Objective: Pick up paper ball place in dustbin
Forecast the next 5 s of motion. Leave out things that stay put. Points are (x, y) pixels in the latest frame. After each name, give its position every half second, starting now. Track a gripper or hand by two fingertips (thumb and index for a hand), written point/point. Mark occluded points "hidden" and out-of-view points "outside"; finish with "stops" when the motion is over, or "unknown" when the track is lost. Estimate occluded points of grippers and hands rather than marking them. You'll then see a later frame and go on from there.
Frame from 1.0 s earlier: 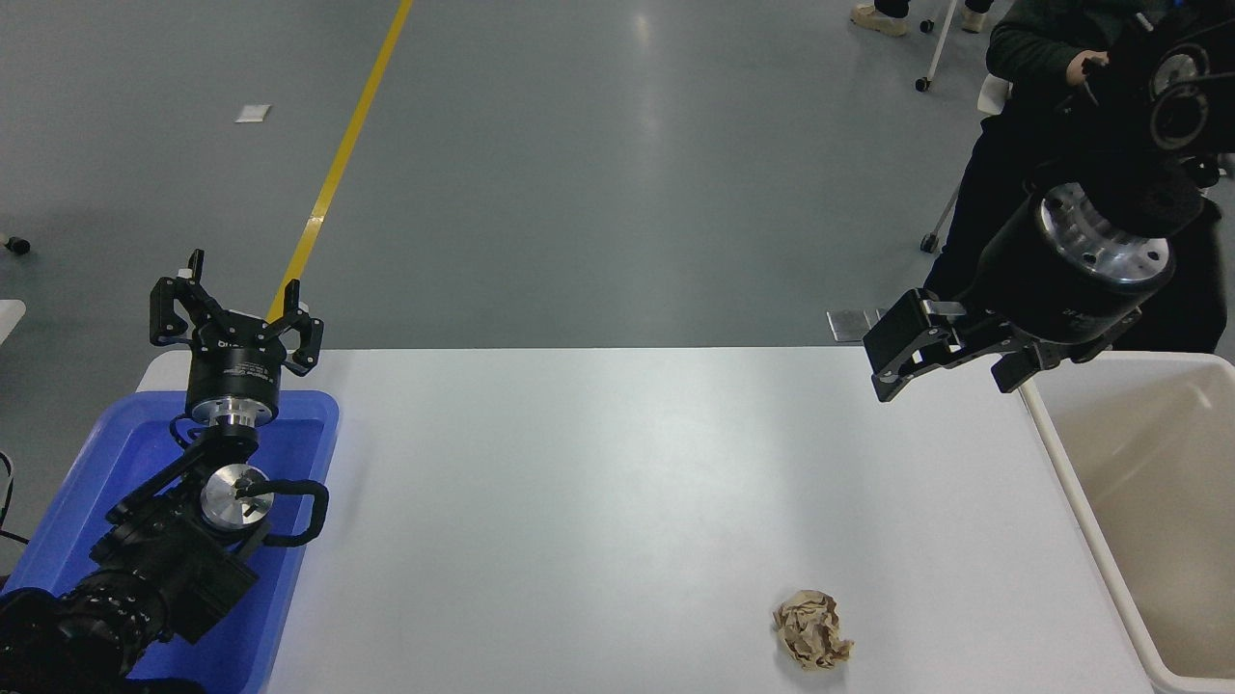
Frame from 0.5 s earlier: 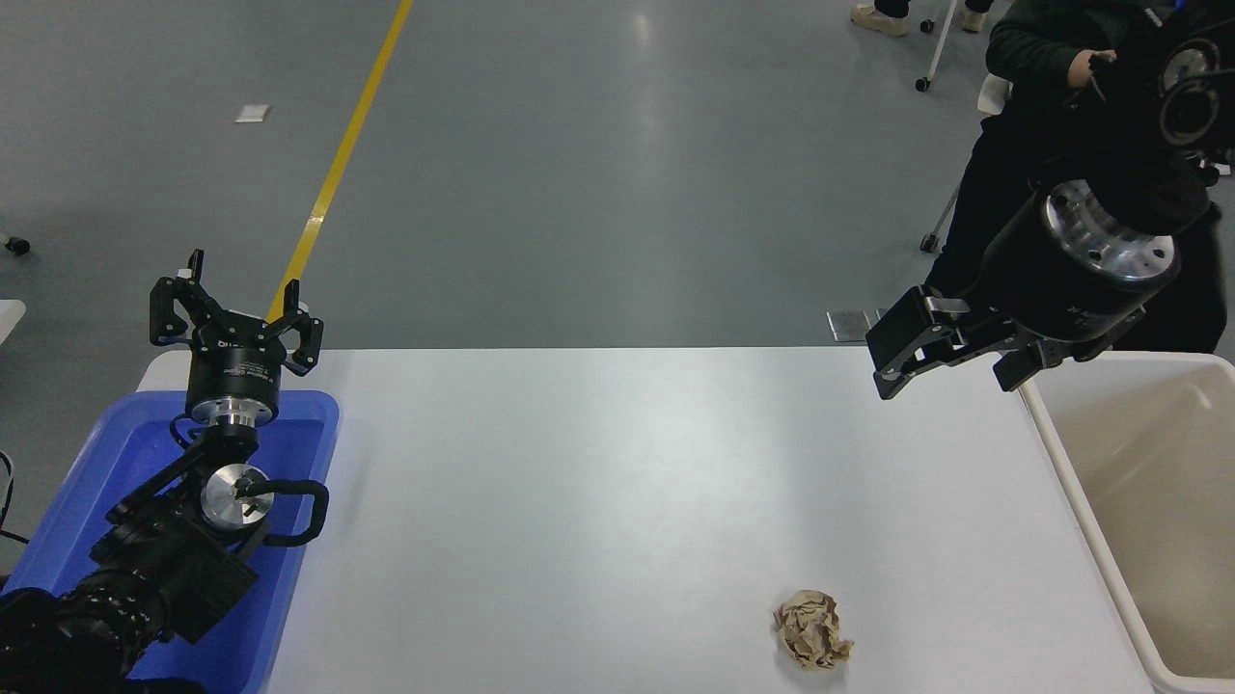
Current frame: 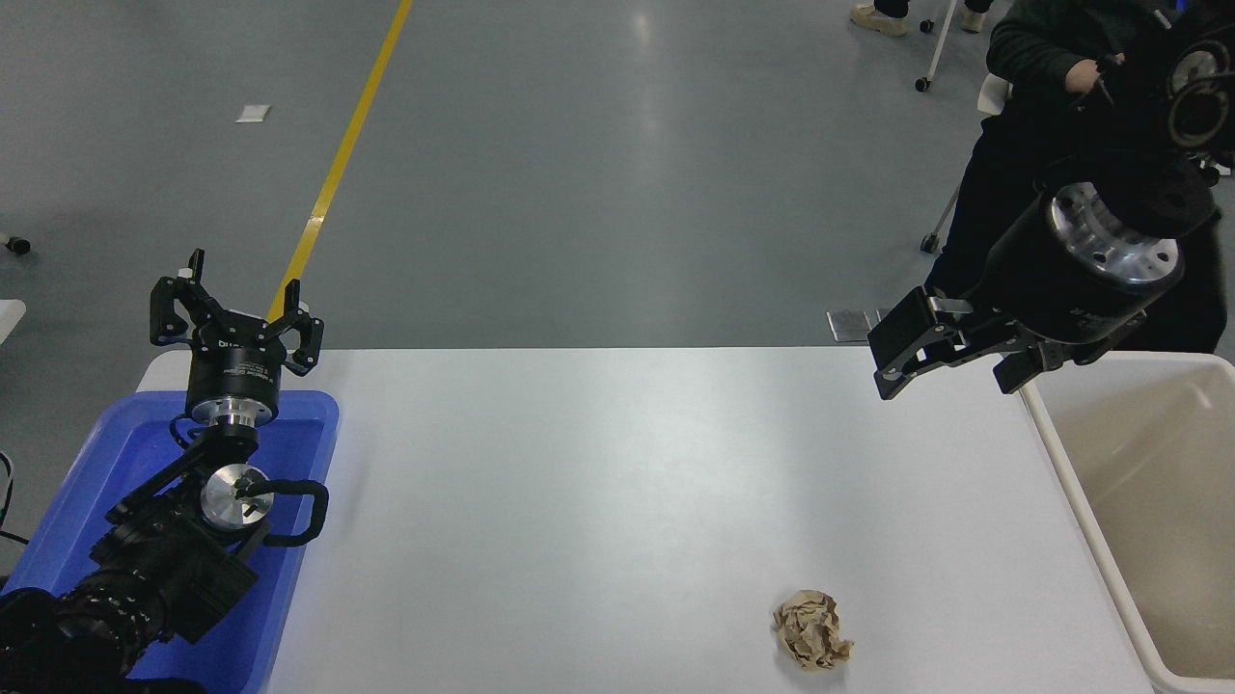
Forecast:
crumpled brown paper ball: (812, 630) (812, 630) (812, 630) (812, 630) (812, 631) (808, 627) (840, 574) (927, 482) (1029, 384) (1195, 254) hidden
left hand: (1117, 60)/(1123, 69) (1157, 67)/(1165, 98) (1170, 66)/(1164, 83) (1160, 67)/(1165, 85) (1164, 66)/(1166, 91) (1174, 67)/(1173, 89) (1168, 64)/(1165, 89) stops
robot's right gripper: (888, 383)/(998, 379) (846, 448)/(942, 455) (787, 554)/(870, 558) (764, 594)/(841, 593) (771, 620)/(847, 621) (803, 630)/(803, 630) (823, 591)/(823, 591) (930, 480)/(930, 480) (1045, 373)/(1045, 373) (1216, 251)/(1216, 251) outside

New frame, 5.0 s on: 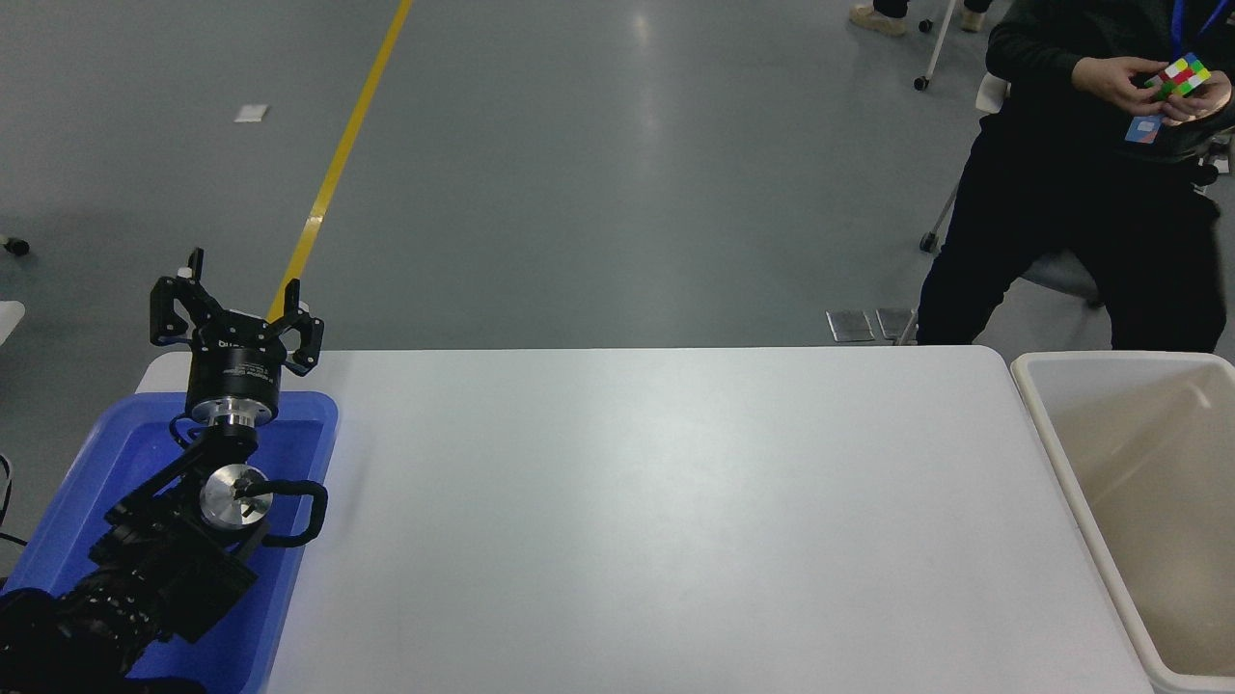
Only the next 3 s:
crumpled brown paper ball: hidden (1204, 409) (1185, 463) (1169, 512) hidden hidden hidden
left hand: (1165, 66)/(1160, 91) (1168, 66)/(1157, 88) (1166, 62)/(1165, 88) (1171, 65)/(1169, 86) (1167, 77)/(1160, 94) (1169, 73)/(1164, 91) (1151, 73)/(1164, 117)
robot's right gripper: outside outside (1202, 480)/(1202, 480) (1213, 487)/(1189, 560) (1217, 470)/(1189, 542) (1159, 365)/(1126, 435) (986, 252)/(934, 316)

